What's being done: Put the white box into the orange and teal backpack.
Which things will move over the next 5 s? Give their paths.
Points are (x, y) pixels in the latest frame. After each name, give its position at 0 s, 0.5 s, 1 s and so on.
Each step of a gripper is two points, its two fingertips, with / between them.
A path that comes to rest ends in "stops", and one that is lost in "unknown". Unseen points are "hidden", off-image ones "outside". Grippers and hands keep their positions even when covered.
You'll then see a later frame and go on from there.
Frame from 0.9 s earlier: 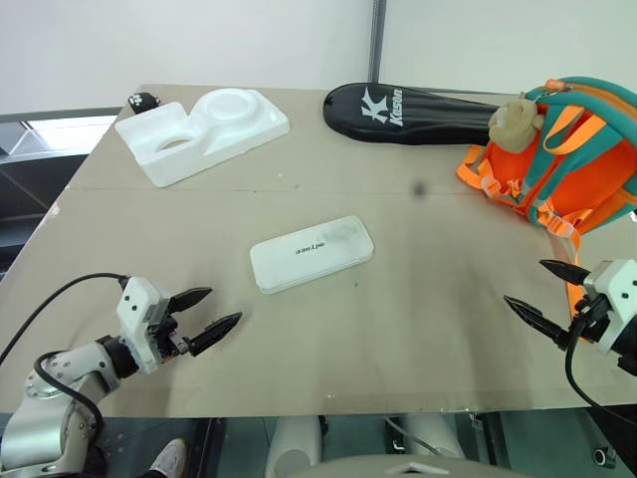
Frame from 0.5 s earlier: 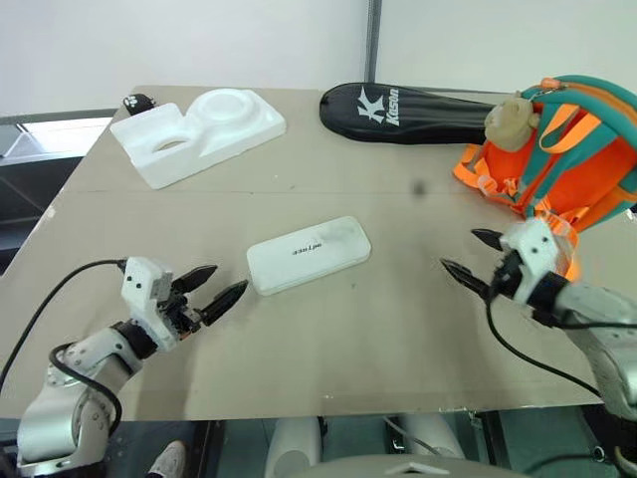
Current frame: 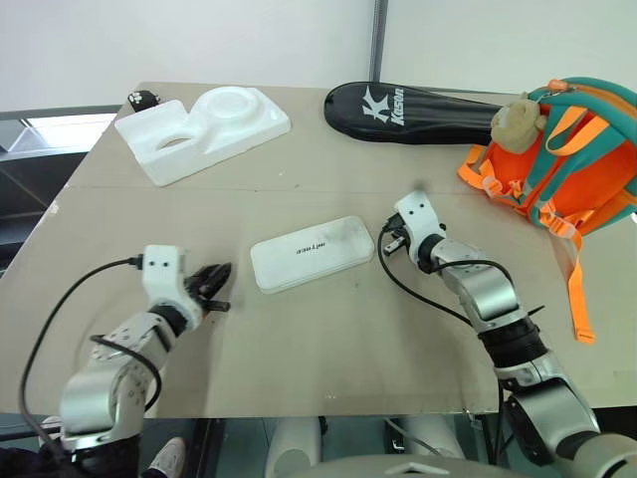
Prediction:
flat white box: (312, 254) (343, 266) (355, 271) (355, 271) (351, 272) (347, 275) (328, 277) (326, 274) (333, 260) (329, 237) (302, 198)
orange and teal backpack: (569, 155) (569, 155) (569, 155) (569, 155) (569, 155) (569, 155) (569, 155) (569, 155) (569, 154) (565, 149) (529, 149)
beige plush keychain: (514, 125) (514, 125) (514, 125) (514, 125) (514, 125) (514, 125) (514, 125) (514, 125) (512, 123) (505, 110) (466, 104)
left gripper: (221, 265)/(232, 263) (259, 260)/(275, 266) (270, 276)/(274, 282) (295, 271)/(285, 277) (304, 267)/(293, 275) (304, 280)/(294, 285) (312, 283)/(301, 287) (319, 276)/(311, 281) (323, 263)/(316, 268) (322, 242)/(316, 248) (298, 206)/(293, 215)
right gripper: (382, 249)/(388, 227) (407, 272)/(408, 254) (430, 276)/(427, 262) (417, 270)/(414, 257) (409, 270)/(408, 255) (406, 273)/(405, 258) (392, 276)/(390, 262) (400, 268)/(405, 251) (453, 223)/(485, 201) (488, 161)/(510, 146) (476, 114)/(489, 113)

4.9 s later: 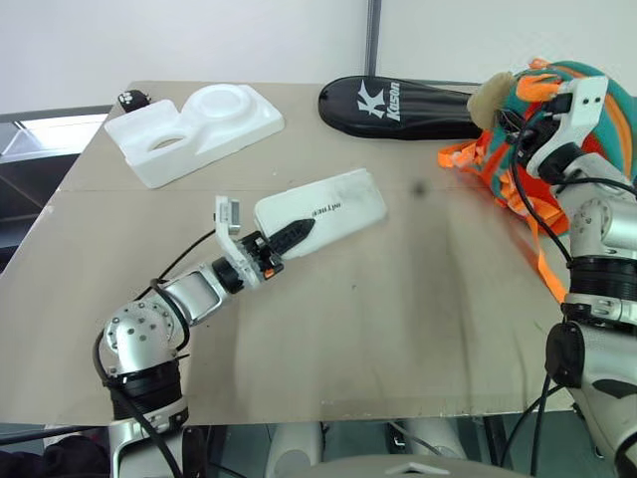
flat white box: (320, 213) (227, 136) (233, 177) (261, 189) (341, 191) hidden hidden hidden hidden hidden hidden
orange and teal backpack: (559, 144) (408, 169) (410, 190) (414, 197) (416, 204) (410, 205) (407, 202) (412, 201) (416, 198) (417, 190) (426, 196)
beige plush keychain: (493, 101) (360, 117) (363, 186) (380, 214) (381, 232) (374, 230) (363, 221) (369, 213) (327, 187) (305, 214) (303, 233)
left gripper: (316, 220)/(310, 228) (229, 149)/(226, 160) (232, 196)/(227, 199) (253, 208)/(245, 209) (330, 216)/(322, 212) (360, 214)/(349, 192) (339, 222)/(329, 217) (364, 209)/(354, 221) (329, 173)/(320, 185) (308, 205)/(301, 214) (279, 226)/(293, 239)
right gripper: (497, 114)/(512, 111) (394, 117)/(400, 123) (402, 193)/(408, 196) (409, 202)/(415, 205) (408, 216)/(414, 216) (403, 218)/(409, 217) (396, 212)/(402, 212) (399, 210)/(405, 210) (422, 192)/(428, 192) (448, 174)/(454, 172) (466, 202)/(485, 177)

